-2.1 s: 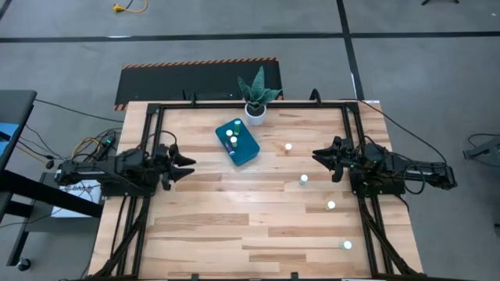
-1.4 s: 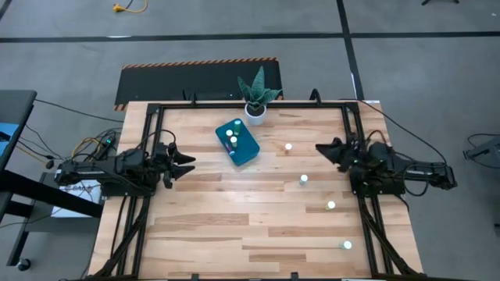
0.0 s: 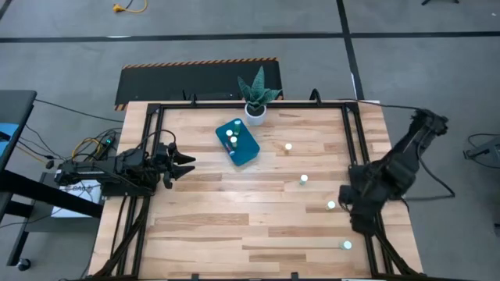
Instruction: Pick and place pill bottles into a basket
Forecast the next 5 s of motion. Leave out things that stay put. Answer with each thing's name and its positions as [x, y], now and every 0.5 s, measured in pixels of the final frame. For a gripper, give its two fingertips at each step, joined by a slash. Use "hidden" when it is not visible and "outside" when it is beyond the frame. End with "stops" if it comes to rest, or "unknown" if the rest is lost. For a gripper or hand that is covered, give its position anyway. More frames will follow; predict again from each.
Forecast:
pale green white-capped bottle: [345, 245] hidden hidden hidden hidden hidden hidden hidden hidden [264, 164] [252, 137]
robot's right gripper: [352, 223]/[352, 219] [347, 246]/[353, 236] [344, 252]/[353, 242] [343, 251]/[352, 241] [346, 250]/[351, 245] [346, 253]/[353, 245] [342, 254]/[350, 246] [340, 255]/[342, 251] [295, 227]/[296, 223] [264, 163]/[265, 158] [256, 137]/[257, 133]

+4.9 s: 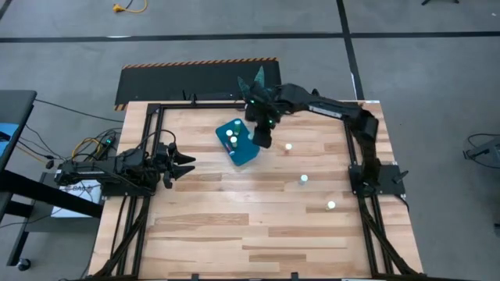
robot's right gripper: [255, 137]/[256, 133] [252, 142]/[253, 138] [252, 149]/[253, 145] [253, 146]/[254, 141] [253, 147]/[253, 141] [251, 145]/[252, 139] [249, 136]/[253, 130] [244, 143]/[248, 137] [245, 161]/[244, 153] [245, 159]/[245, 150] [246, 164]/[245, 155]

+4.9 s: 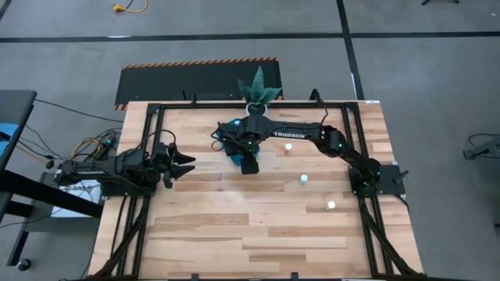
teal tray basket: [237, 142] [237, 142] [237, 142] [237, 142] [238, 142] [241, 144] [245, 146] [247, 158] [250, 175] [252, 193] [251, 202]
green white-capped bottle: [237, 127] [237, 127] [237, 127] [237, 127] [237, 127] hidden hidden hidden hidden [249, 183] hidden
robot's right gripper: [245, 163]/[244, 154] [245, 163]/[244, 155] [245, 165]/[244, 158] [244, 163]/[244, 160] [244, 163]/[244, 160] [244, 162]/[244, 161] [245, 165]/[245, 164] [245, 178]/[245, 178] [246, 196]/[246, 195] [249, 214]/[249, 214] [251, 231]/[250, 230]

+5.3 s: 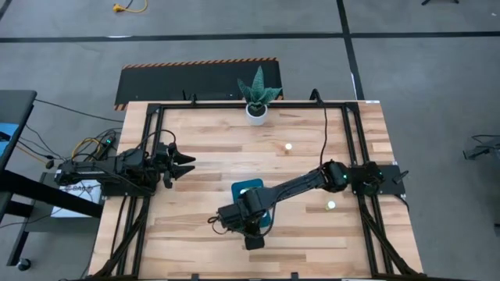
robot's right gripper: [249, 232]/[248, 227] [250, 200]/[249, 189] [257, 150]/[260, 141] [263, 141]/[268, 134] [288, 135]/[293, 129] [326, 175]/[328, 167] [340, 193]/[340, 183] [339, 209]/[340, 199] [333, 210]/[333, 198] [329, 209]/[328, 198] [324, 207]/[323, 203]

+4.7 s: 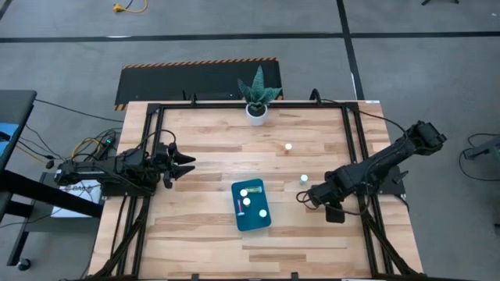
robot's right gripper: [330, 208]/[329, 201] [313, 203]/[313, 199] [277, 194]/[276, 189] [260, 196]/[259, 191] [256, 196]/[255, 191] [254, 196]/[253, 191] [253, 197]/[252, 190] [261, 174]/[260, 167] [274, 153]/[278, 147] [283, 147]/[290, 139] [283, 149]/[289, 142]

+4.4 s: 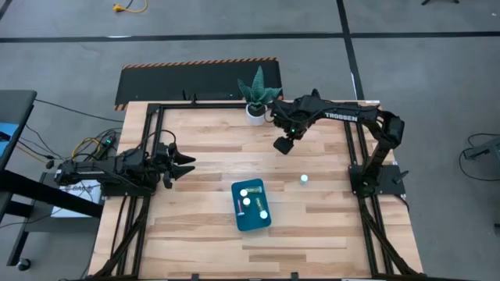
robot's right gripper: [284, 147]/[291, 140] [283, 149]/[290, 142] [285, 150]/[291, 143] [284, 149]/[287, 146] [278, 152]/[280, 150] [266, 153]/[266, 151] [264, 154]/[265, 152] [242, 159]/[247, 156] [226, 136]/[235, 138] [238, 139]/[248, 141] [256, 143]/[265, 148]

